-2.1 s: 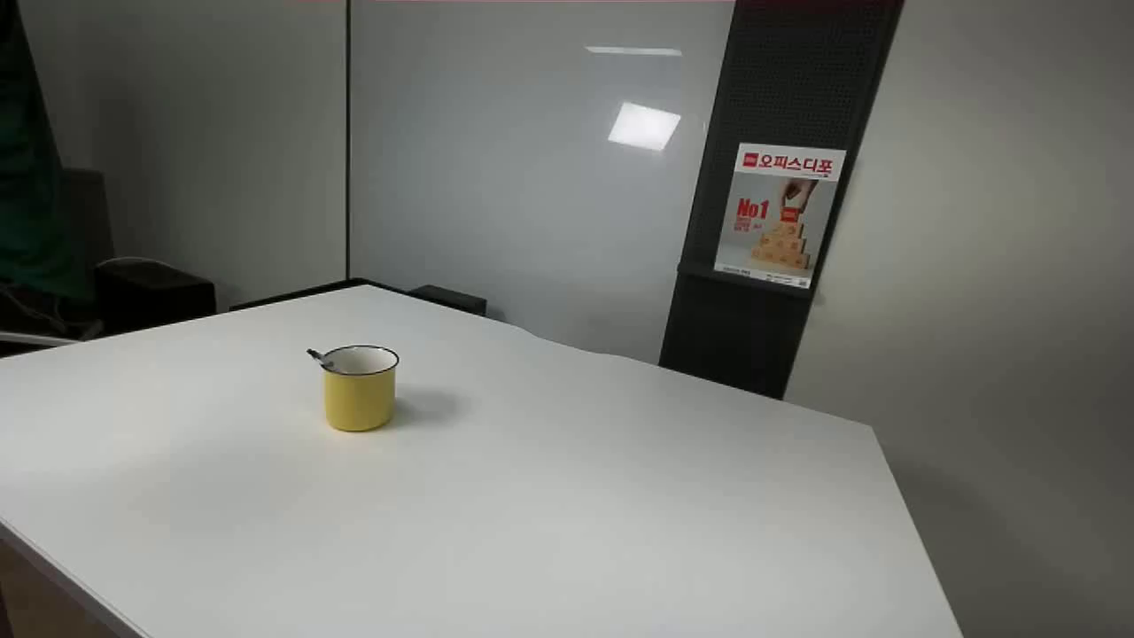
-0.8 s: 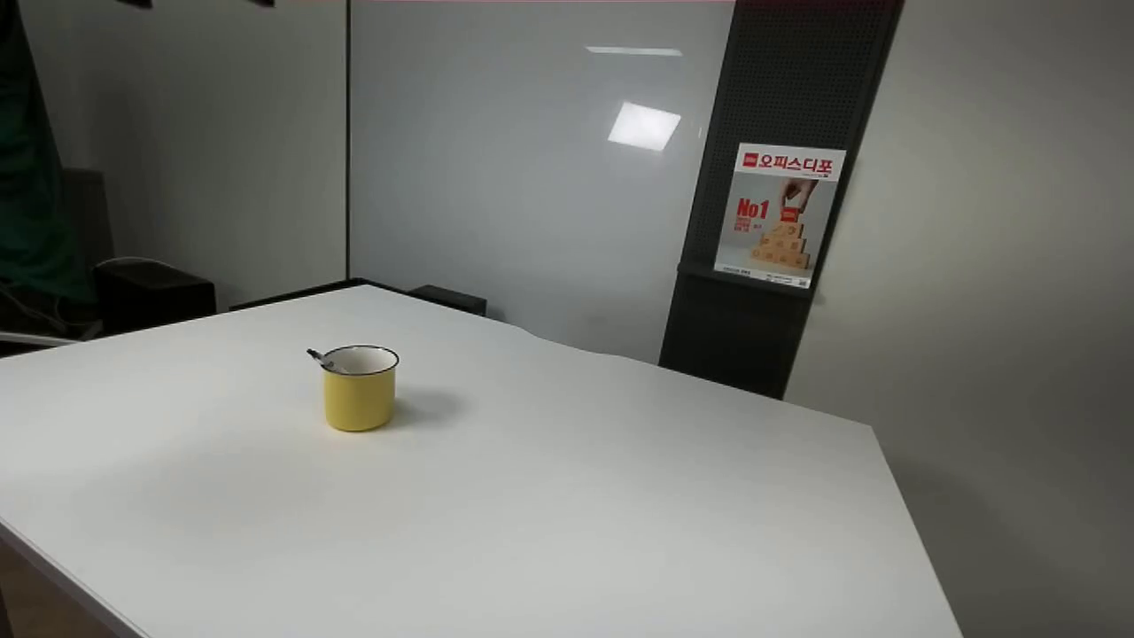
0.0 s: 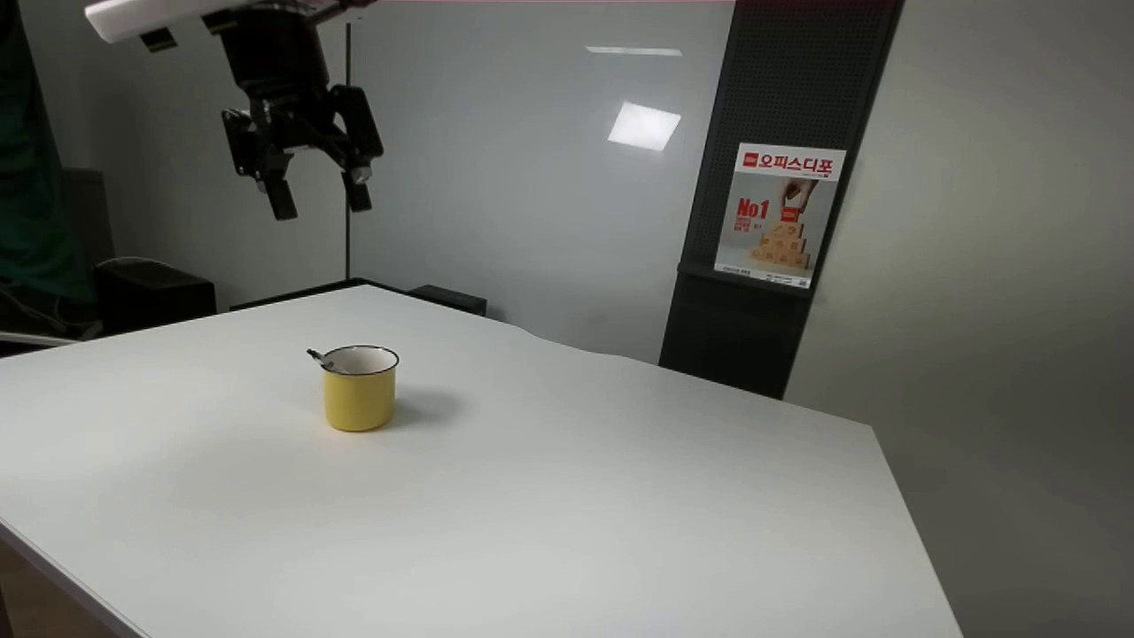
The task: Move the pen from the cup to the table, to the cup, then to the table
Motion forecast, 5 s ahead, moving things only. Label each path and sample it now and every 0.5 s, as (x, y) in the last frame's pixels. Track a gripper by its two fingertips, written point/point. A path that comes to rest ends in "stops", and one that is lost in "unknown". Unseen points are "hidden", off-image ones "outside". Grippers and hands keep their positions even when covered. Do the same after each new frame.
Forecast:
black and clear pen: (346, 381) (346, 381) (346, 381) (346, 381) (346, 381) (346, 380) (346, 379) (345, 362) (354, 328) (378, 334) (401, 340)
gripper: (360, 209)/(291, 216) (357, 228)/(288, 234) (341, 277)/(290, 274) (337, 328)/(294, 317) (342, 350)/(303, 337) (333, 356)/(305, 342) (327, 357)/(318, 350) (317, 342)/(313, 339) (337, 301)/(332, 298) (397, 243)/(390, 241) (439, 273)/(432, 269)

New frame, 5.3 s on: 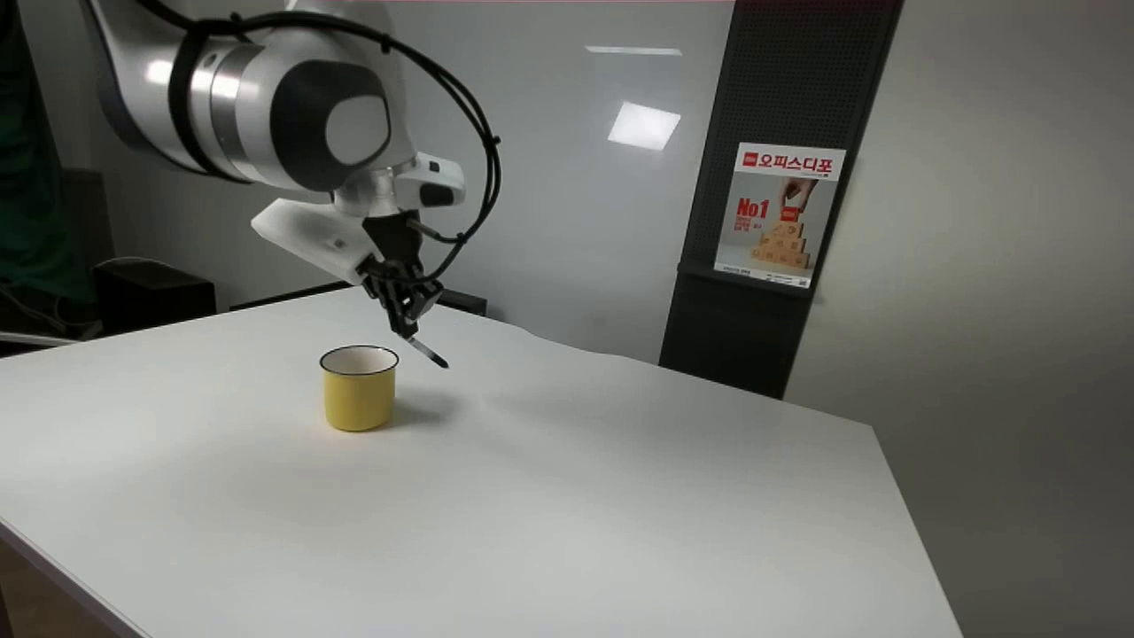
black and clear pen: (416, 344) (439, 374) (466, 395) (452, 425) stops
gripper: (411, 331)/(403, 326) (446, 373)/(437, 368) (471, 389)/(461, 384) (481, 410)/(446, 390) (533, 371)/(477, 351) (497, 352)/(447, 348) (443, 357)/(391, 349) (449, 360)/(394, 347) (476, 389)/(415, 368) (487, 418)/(427, 397) (494, 422)/(438, 406)

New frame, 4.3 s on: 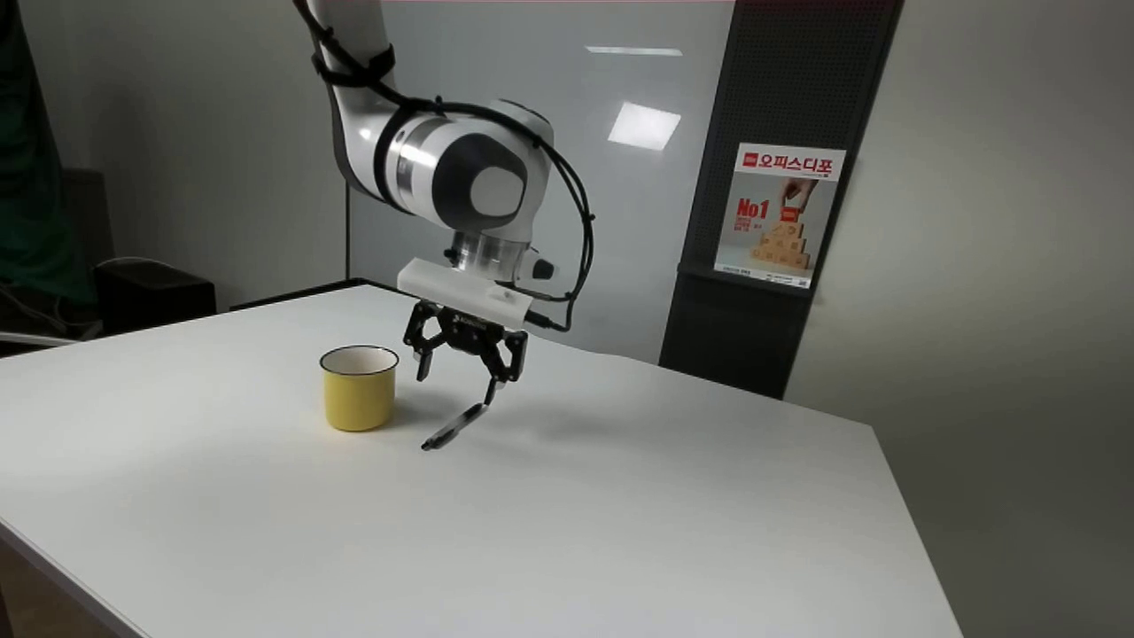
black and clear pen: (452, 425) (452, 425) (452, 425) (454, 426) (445, 405) (406, 357) (353, 321) (315, 303) (314, 317) (328, 331) (344, 355)
gripper: (486, 402)/(425, 381) (494, 424)/(436, 405) (481, 426)/(438, 414) (464, 432)/(449, 428) (462, 422)/(453, 419) (403, 339)/(393, 336) (340, 284)/(329, 281) (316, 312)/(306, 307) (317, 325)/(308, 320) (331, 341)/(325, 337) (340, 348)/(335, 342)

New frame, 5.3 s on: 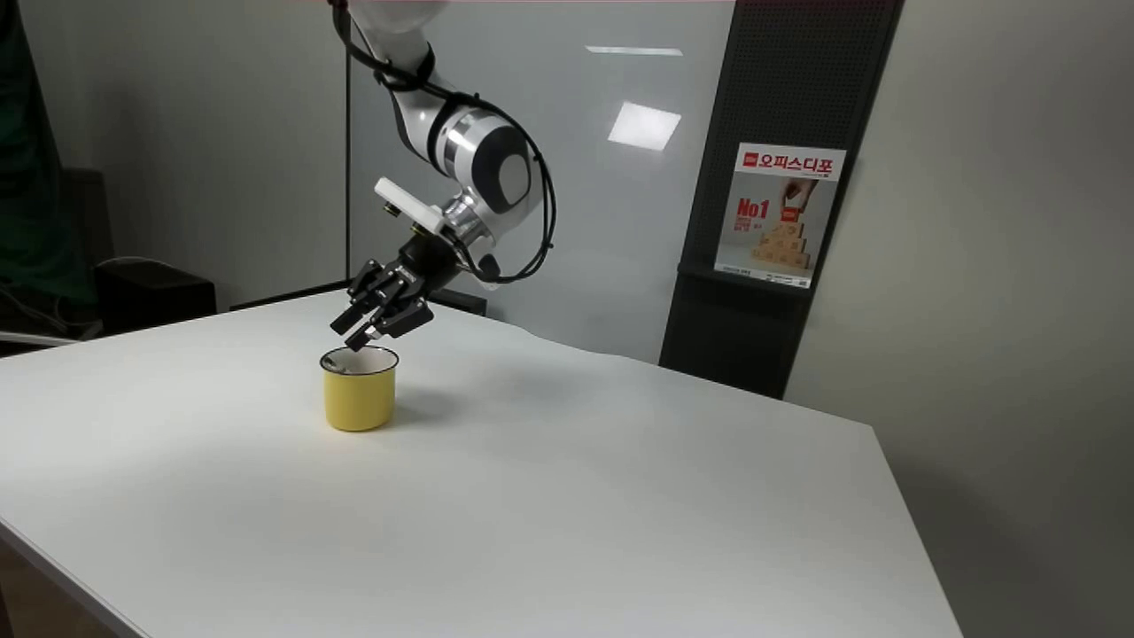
gripper: (350, 349)/(336, 334) (382, 335)/(348, 305) (400, 293)/(346, 277) (407, 246)/(344, 243) (402, 246)/(338, 242) (403, 247)/(338, 243) (395, 273)/(327, 271) (375, 327)/(303, 322) (368, 363)/(297, 354) (362, 369)/(292, 359) (368, 361)/(299, 352)

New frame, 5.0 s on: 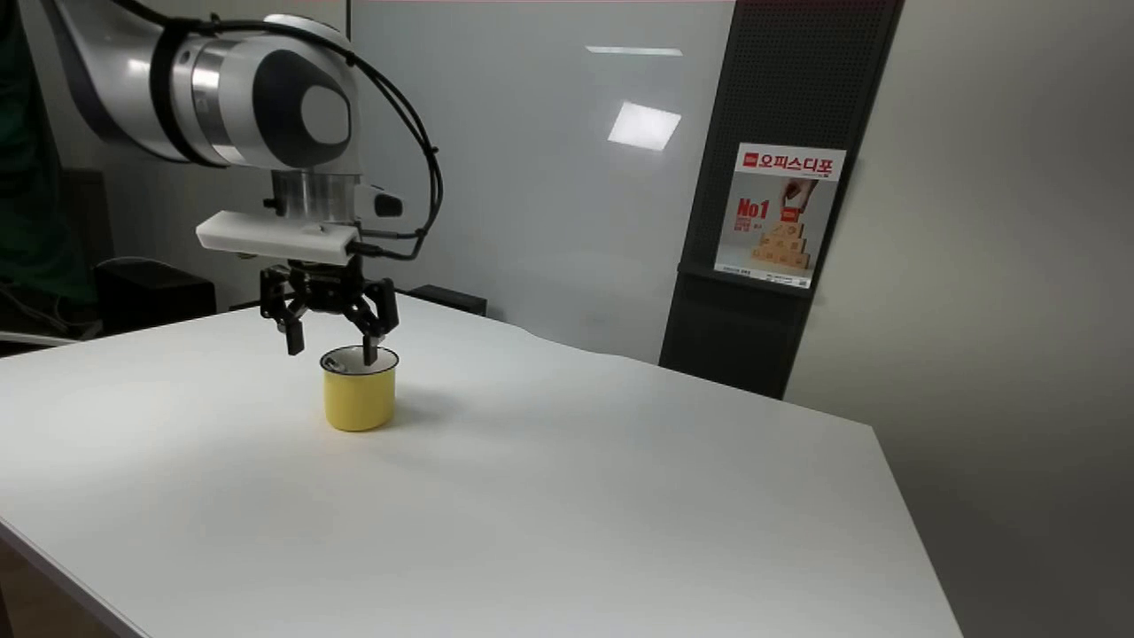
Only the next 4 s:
black and clear pen: (356, 383) (356, 383) (356, 382) (356, 368) (365, 305) (405, 245) (451, 270) (450, 327) (477, 368)
gripper: (368, 361)/(299, 352) (363, 370)/(306, 361) (346, 371)/(324, 367) (343, 360)/(331, 358) (360, 298)/(347, 297) (408, 238)/(395, 237) (460, 269)/(447, 268) (442, 329)/(431, 325) (478, 373)/(468, 368)

